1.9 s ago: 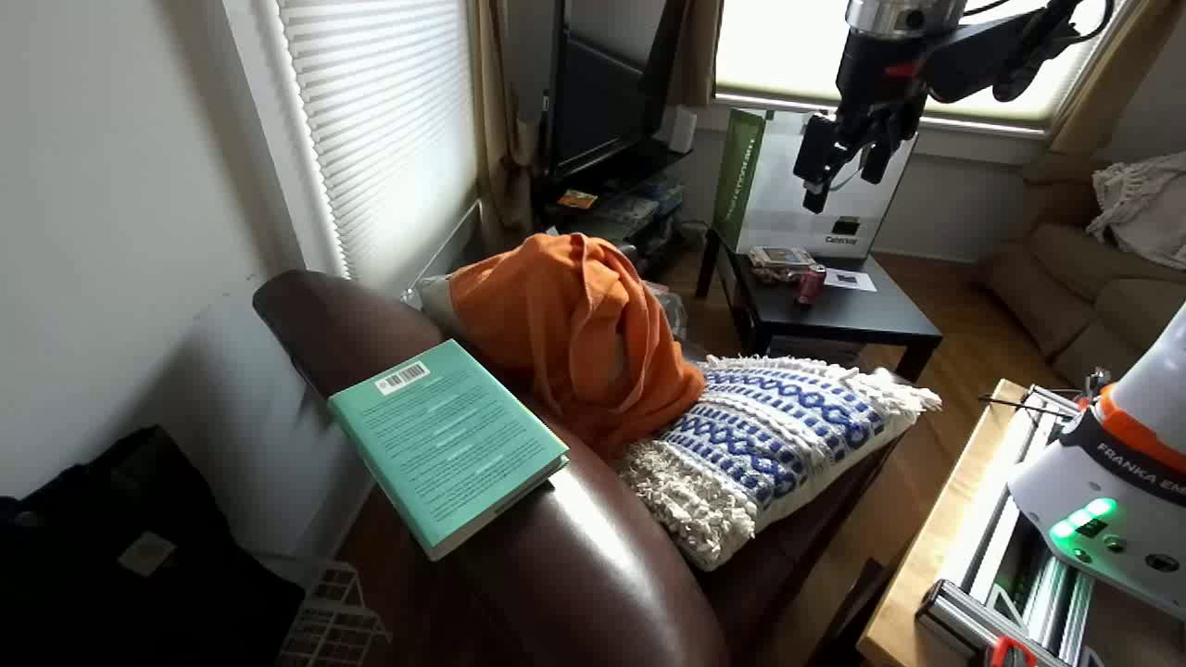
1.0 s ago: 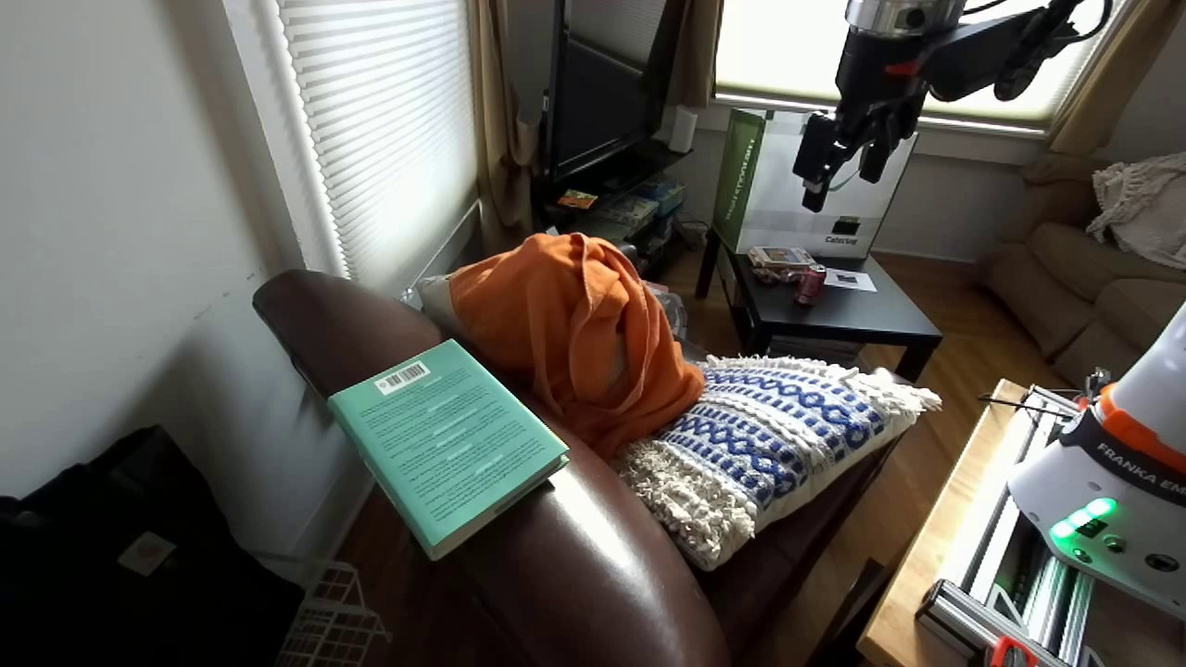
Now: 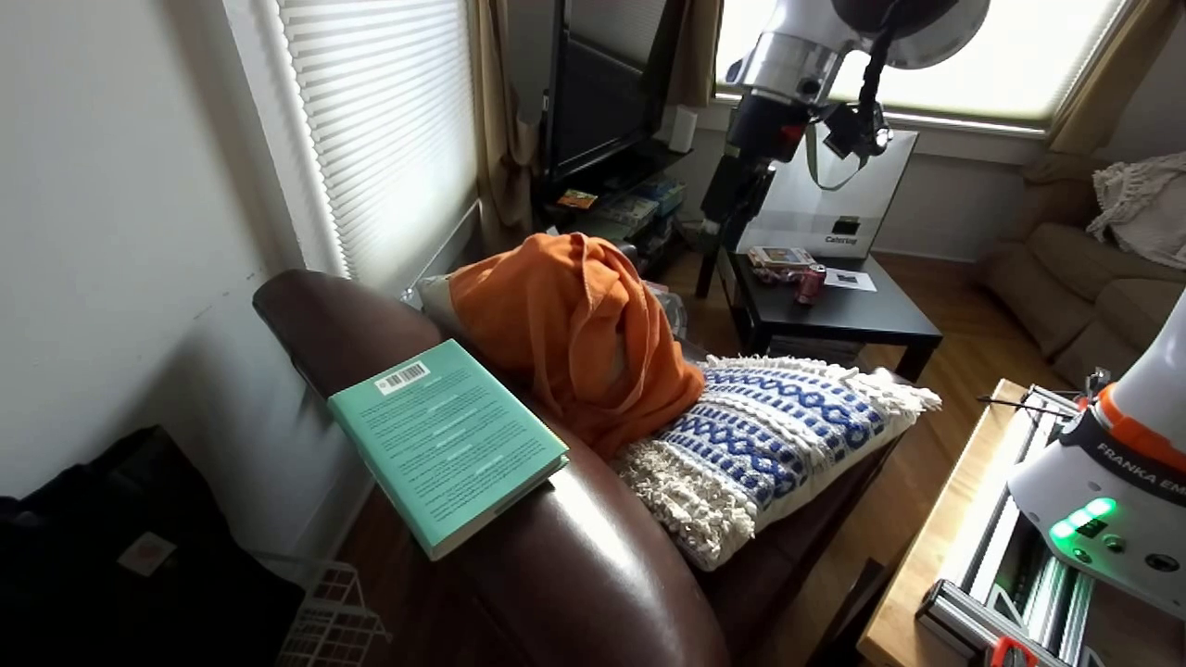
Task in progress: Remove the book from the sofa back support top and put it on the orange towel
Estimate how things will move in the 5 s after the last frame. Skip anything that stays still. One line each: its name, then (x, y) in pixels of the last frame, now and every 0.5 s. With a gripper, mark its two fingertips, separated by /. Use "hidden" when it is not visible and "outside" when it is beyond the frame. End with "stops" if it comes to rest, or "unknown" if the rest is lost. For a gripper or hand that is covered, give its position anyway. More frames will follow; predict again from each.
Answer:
gripper: (726, 248)/(705, 255) (713, 292)/(693, 299) (672, 295)/(666, 291) (632, 334)/(645, 321) (619, 342)/(633, 324) (579, 349)/(570, 321) (553, 392)/(533, 355) (541, 395)/(523, 358) (521, 408)/(507, 375) (508, 414)/(496, 380) (495, 417)/(485, 386)

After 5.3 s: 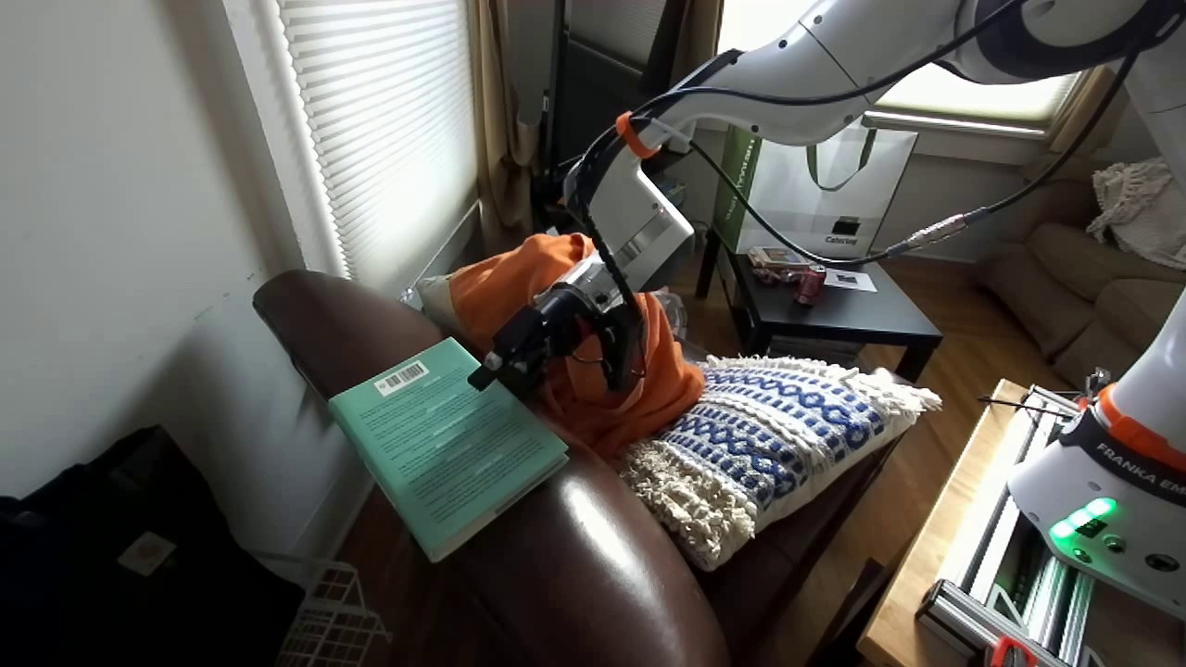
teal hardcover book: (447, 445) (443, 416) (440, 384) (523, 315) (619, 240) (640, 199) (603, 190) (570, 222) (550, 254) (552, 279) (547, 304)
gripper: (487, 419)/(479, 391) (478, 421)/(474, 410) (472, 379)/(469, 366) (529, 286)/(529, 270) (641, 235)/(642, 218) (668, 206)/(670, 189) (629, 196)/(629, 179) (590, 231)/(587, 215) (578, 256)/(575, 241) (575, 284)/(571, 270) (578, 306)/(572, 293)

